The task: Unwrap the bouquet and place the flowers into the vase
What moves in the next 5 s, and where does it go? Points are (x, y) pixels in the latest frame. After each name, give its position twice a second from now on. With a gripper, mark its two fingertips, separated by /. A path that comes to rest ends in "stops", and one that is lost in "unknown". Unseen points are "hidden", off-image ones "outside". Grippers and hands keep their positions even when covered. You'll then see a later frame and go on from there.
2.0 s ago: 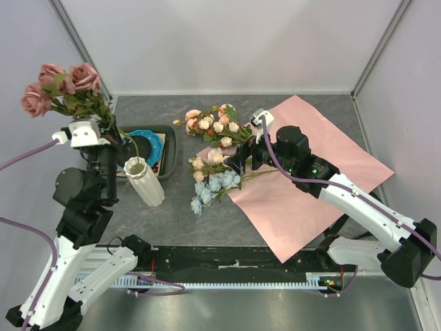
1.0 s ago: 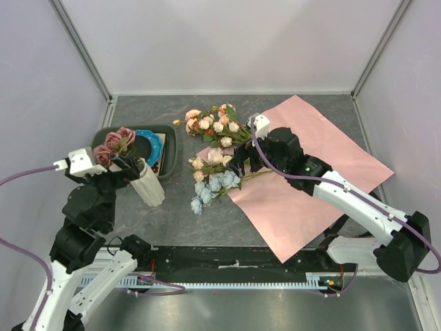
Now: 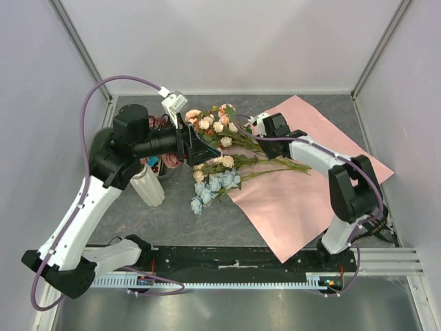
cream rose stem: (233, 136) (234, 136) (234, 135) (230, 134) (232, 133) (234, 118) (228, 83) (220, 52) (185, 53) (35, 60) (40, 72)
robot's left gripper: (209, 144)/(219, 153) (196, 143)/(204, 160) (180, 132)/(191, 153) (185, 133)/(196, 152) (186, 136)/(197, 153) (180, 129)/(195, 146) (212, 115)/(220, 120) (218, 101)/(227, 106) (213, 97)/(213, 97) (61, 69)/(61, 69) (83, 109)/(83, 109)
robot's right gripper: (268, 154)/(274, 151) (270, 148)/(276, 144) (264, 148)/(270, 144) (260, 149)/(262, 147) (258, 151)/(262, 148) (260, 139)/(260, 139) (250, 93)/(250, 93) (224, 111)/(224, 111) (214, 129)/(220, 109) (230, 121)/(247, 101) (224, 132)/(241, 115)

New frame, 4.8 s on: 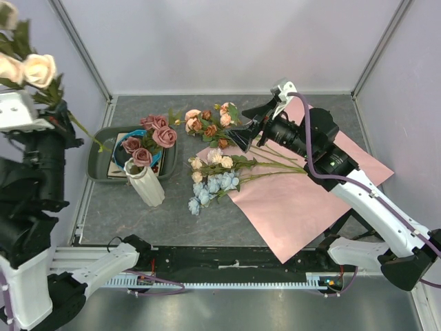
cream rose stem: (33, 70) (53, 75) (73, 95) (95, 123) (101, 132) stops
peach peony stem: (233, 121) (233, 121) (233, 121) (233, 121) (233, 121) (236, 120) (237, 116) (215, 65) (193, 46) (160, 52) (94, 59)
robot's left gripper: (65, 99)/(65, 99) (94, 120)/(94, 120) (113, 142)/(113, 142) (94, 151)/(122, 141) (148, 124)/(167, 136) (191, 139)/(203, 151) (188, 128)/(200, 142) (204, 106)/(216, 115) (220, 105)/(227, 108) (210, 106)/(210, 106) (120, 95)/(120, 95)
robot's right gripper: (225, 129)/(242, 112) (224, 134)/(241, 117) (225, 138)/(242, 122) (230, 134)/(250, 124) (264, 147)/(275, 141) (264, 150)/(269, 147) (266, 144)/(266, 144) (264, 104)/(264, 104) (219, 111)/(219, 111) (209, 127)/(211, 121) (224, 121)/(246, 105)

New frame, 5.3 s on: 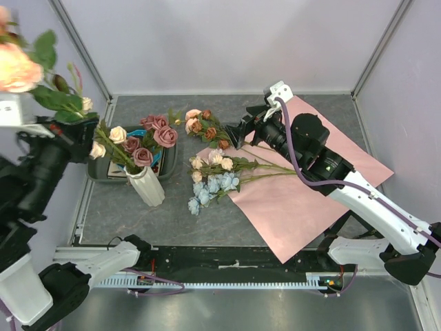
dusty pink rose stem: (152, 139) (152, 139) (151, 139) (150, 140) (148, 141) (146, 142) (144, 144) (143, 145) (143, 145) (148, 142) (150, 140)
cream rose stem: (101, 132) (101, 132) (102, 131) (105, 130) (104, 132) (102, 134) (100, 135) (99, 137) (99, 137) (97, 141) (96, 145)
peach peony stem: (40, 77) (73, 80) (58, 77) (80, 90) (78, 94) (77, 98) (75, 101) (73, 102) (73, 102) (81, 109) (95, 120)
robot's left gripper: (98, 116)/(98, 116) (112, 126)/(112, 126) (108, 114)/(108, 114) (120, 133)/(120, 133) (125, 147)/(125, 147) (101, 151)/(129, 142) (97, 129)/(128, 118) (59, 94)/(89, 77) (36, 107)/(62, 91) (64, 95)/(64, 95) (87, 105)/(87, 105)
robot's right gripper: (223, 123)/(246, 108) (224, 126)/(247, 112) (225, 126)/(248, 112) (224, 130)/(247, 116) (222, 134)/(244, 120) (239, 129)/(261, 120) (237, 134)/(258, 125) (235, 135)/(255, 125) stops

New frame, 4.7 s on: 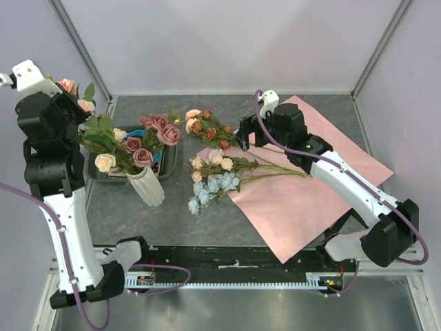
dusty pink rose stem: (152, 139) (148, 142) (145, 144) stops
peach peony stem: (88, 116) (102, 123) (105, 127) (101, 128) stops
rust orange rose stem: (220, 134) (220, 134) (220, 134) (220, 134) (220, 134) (220, 133) (226, 113) (238, 73) (229, 57) (184, 67) (109, 82)
robot's left gripper: (73, 97)/(73, 97) (104, 118)/(104, 118) (84, 112)/(112, 102) (136, 89)/(154, 95) (198, 124)/(207, 133) (190, 121)/(199, 137) (208, 122)/(214, 136) (223, 113)/(231, 125) (221, 104)/(233, 109) (217, 101)/(221, 103) (189, 96)/(189, 96)
robot's right gripper: (234, 137)/(254, 128) (234, 138)/(253, 128) (234, 141)/(253, 132) (254, 155)/(268, 147) (250, 152)/(259, 145) (247, 145)/(252, 140) (246, 140)/(246, 140) (258, 86)/(258, 86) (232, 112)/(232, 112) (219, 122)/(219, 122) (210, 131)/(230, 108)

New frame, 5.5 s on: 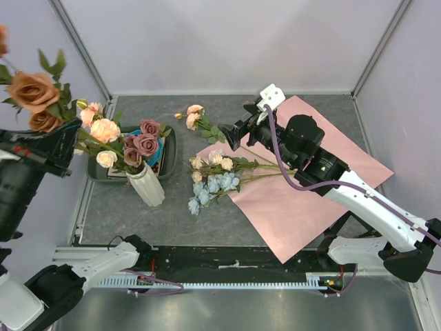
rust orange rose stem: (40, 95) (56, 88) (69, 87) (82, 104) (97, 132) (107, 139) stops
robot's left gripper: (83, 116)/(83, 116) (117, 126)/(117, 126) (96, 117)/(96, 117) (112, 135)/(112, 135) (126, 158)/(126, 158) (110, 166)/(135, 158) (92, 146)/(116, 150) (184, 140)/(199, 155) (182, 141)/(196, 159) stops
robot's right gripper: (220, 124)/(243, 105) (220, 128)/(243, 110) (220, 129)/(243, 112) (220, 131)/(242, 114) (220, 134)/(242, 117) (226, 137)/(248, 123) (258, 162)/(266, 158) (262, 168)/(268, 163) (259, 167)/(265, 162) (256, 161)/(264, 154) (245, 144)/(254, 137)

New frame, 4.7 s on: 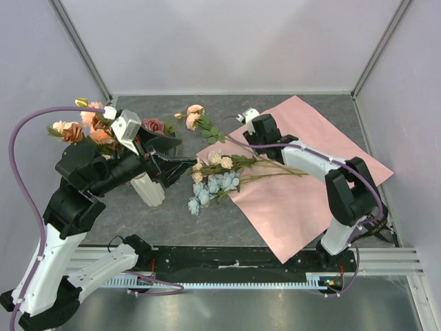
peach peony stem: (207, 126) (207, 126) (208, 109) (209, 42) (216, 28) (183, 34) (149, 39) (61, 68) (28, 77) (21, 79) (37, 74)
robot's left gripper: (183, 141)/(197, 158) (182, 143)/(196, 160) (184, 141)/(198, 157) (184, 129)/(199, 145) (195, 111)/(213, 121) (219, 98)/(231, 102) (214, 99)/(214, 99) (90, 122)/(90, 122) (97, 120)/(97, 120) (78, 112)/(78, 112) (107, 129)/(107, 129)
robot's right gripper: (256, 147)/(264, 141) (244, 154)/(252, 146) (248, 144)/(248, 144) (247, 89)/(247, 89) (242, 87)/(242, 87) (228, 109)/(228, 109) (216, 127)/(228, 110) (229, 116)/(249, 103) (229, 121)/(249, 109) (230, 122)/(250, 110) (230, 126)/(250, 114)

